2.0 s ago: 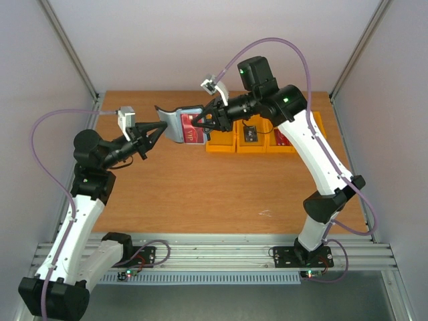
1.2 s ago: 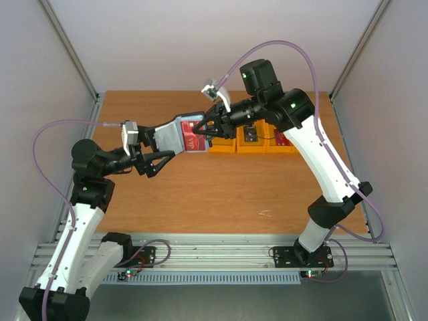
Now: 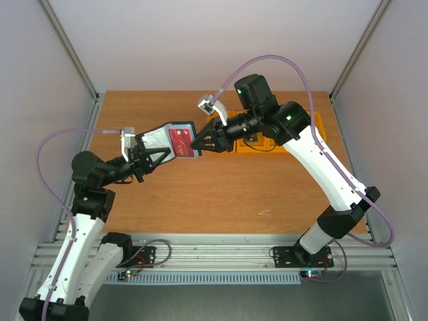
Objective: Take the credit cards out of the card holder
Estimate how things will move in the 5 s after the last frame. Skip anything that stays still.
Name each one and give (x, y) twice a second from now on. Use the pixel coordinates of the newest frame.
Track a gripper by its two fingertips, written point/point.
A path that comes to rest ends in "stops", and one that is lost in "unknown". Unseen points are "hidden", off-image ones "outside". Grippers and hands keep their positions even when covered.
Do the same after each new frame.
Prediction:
black card holder with clear sleeves: (170, 142) (168, 135) (183, 128) (185, 118) (180, 119) (174, 125) (177, 126) (179, 125) (174, 128) (171, 126) (171, 135)
red VIP credit card: (181, 143) (182, 135) (195, 129) (195, 119) (189, 121) (184, 126) (188, 127) (190, 127) (186, 130) (183, 127) (184, 135)
robot's left gripper: (170, 148)/(170, 148) (170, 143)/(171, 143) (138, 129)/(150, 128) (128, 116)/(139, 115) (174, 124)/(180, 126) (176, 126)/(179, 128) (181, 127)/(182, 130) (184, 128)/(184, 131) (179, 132)/(182, 137) (180, 129)/(180, 129) (177, 138)/(177, 138)
robot's right gripper: (191, 147)/(191, 141) (186, 142)/(186, 139) (198, 135)/(199, 133) (210, 123)/(212, 121) (188, 120)/(190, 118) (185, 133)/(186, 131) (189, 135)/(189, 133) (192, 135)/(192, 133) (186, 140)/(187, 137) (187, 136)/(187, 133) (187, 144)/(186, 142)

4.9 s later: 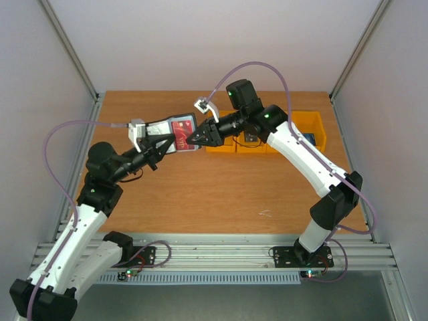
black card holder with clear sleeves: (171, 134) (173, 137) (177, 141) (178, 143) (180, 143) (179, 144) (179, 144) (183, 147) (198, 144) (193, 175) (192, 188)
red VIP credit card: (183, 135) (185, 138) (186, 143) (186, 145) (186, 145) (187, 146) (186, 146) (187, 149) (184, 149) (175, 146) (172, 145)
robot's left gripper: (176, 136)/(176, 136) (177, 138)/(177, 138) (178, 143)/(178, 143) (177, 145)/(177, 145) (178, 146)/(178, 147) (180, 148)/(180, 148) (178, 147)/(178, 147) (178, 149)/(178, 149) (176, 151)/(176, 151) (168, 149)/(168, 149) (166, 149)/(166, 149)
robot's right gripper: (186, 142)/(185, 140) (186, 144)/(185, 141) (186, 146)/(186, 141) (190, 145)/(190, 143) (189, 145)/(189, 144) (189, 145)/(188, 143) (193, 147)/(192, 142) (199, 146)/(199, 145) (214, 144)/(214, 143) (209, 166)/(209, 165) (201, 184)/(201, 183)

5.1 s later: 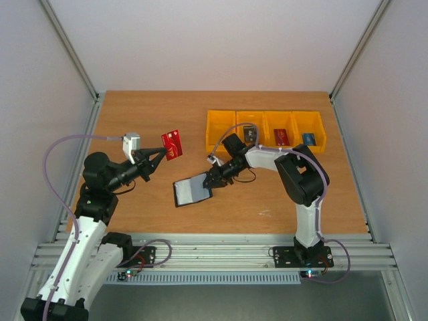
red VIP credit card: (172, 145) (173, 144) (175, 144) (213, 137) (272, 126) (285, 130) (281, 136) (278, 136) (278, 136) (283, 137) (284, 137)
robot's left gripper: (166, 149)/(166, 149) (166, 149)/(166, 149) (169, 148)/(169, 148) (168, 146)/(169, 147) (140, 153)/(161, 153) (137, 168)/(159, 167) stops
robot's right gripper: (203, 185)/(204, 184) (228, 173)/(237, 171) (188, 152)/(188, 139) (180, 148)/(180, 148) (274, 112)/(274, 112) (285, 128)/(285, 128) (279, 134)/(279, 134) (277, 136)/(277, 136) (278, 135)/(279, 135) (284, 135)/(289, 133) (270, 115)/(275, 112)

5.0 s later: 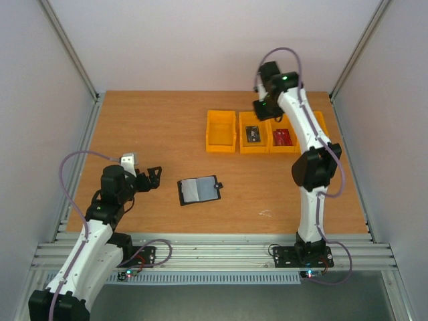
black card holder with clear sleeves: (199, 190) (199, 190) (197, 191) (190, 193) stops
robot's left gripper: (140, 169)/(161, 168) (155, 184)/(172, 178) (166, 188)/(180, 182) (171, 189)/(179, 185) (172, 188)/(175, 187) stops
robot's right gripper: (257, 118)/(263, 113) (213, 179)/(220, 175) (208, 186)/(212, 184) (197, 187)/(201, 186) (183, 188)/(186, 187) (176, 190)/(182, 187) (178, 192)/(182, 189) (177, 189)/(185, 180) (174, 197)/(184, 186) (175, 195)/(183, 186) (187, 191)/(193, 185)

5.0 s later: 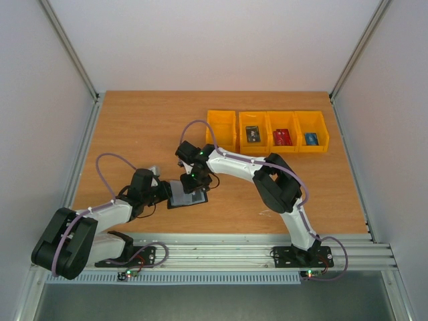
black card holder with clear sleeves: (187, 193) (187, 193) (187, 193) (187, 193) (187, 193) (186, 192) (188, 187) (185, 170) (185, 158) (169, 157) (176, 162)
robot's left gripper: (171, 189)/(175, 187) (171, 186)/(180, 182) (171, 185)/(180, 181) (174, 184)/(177, 182) (175, 183)/(175, 183) (172, 183)/(176, 181) (172, 182)/(174, 181) (169, 175)/(178, 171) (177, 163)/(177, 163) (162, 162)/(163, 162) (163, 161)/(163, 162)
robot's right gripper: (185, 192)/(192, 186) (190, 189)/(196, 185) (185, 191)/(191, 187) (177, 194)/(185, 189) (174, 193)/(183, 188) (183, 190)/(183, 190) (191, 183)/(191, 183) (186, 169)/(186, 169) (185, 157)/(185, 157) (211, 153)/(214, 149) (180, 153)/(182, 148)

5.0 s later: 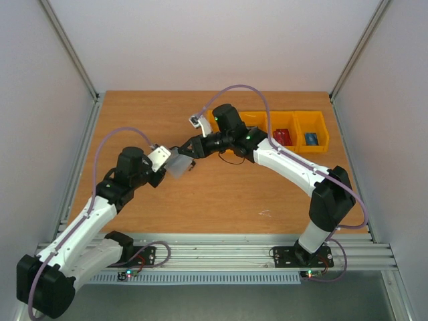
black card holder with clear sleeves: (177, 162) (186, 154) (191, 157) (191, 157) (184, 160) (191, 161) (198, 163) (197, 165) (193, 168) (189, 167) (179, 162)
robot's left gripper: (166, 160)/(167, 161) (178, 159)/(178, 159) (181, 161)/(182, 161) (182, 161)/(182, 161) (181, 159)/(185, 164) (180, 159)/(185, 164) (177, 157)/(183, 163) (177, 159)/(183, 164) (180, 163)/(184, 166) (184, 164)/(184, 165) (173, 161)/(173, 161)
robot's right gripper: (178, 152)/(181, 147) (186, 157)/(189, 152) (180, 150)/(182, 144) (178, 153)/(178, 151) (184, 152)/(184, 152) (190, 156)/(190, 156) (191, 157)/(191, 157) (191, 158)/(191, 158) (188, 159)/(188, 159) (188, 159)/(188, 159) (194, 164)/(195, 156)

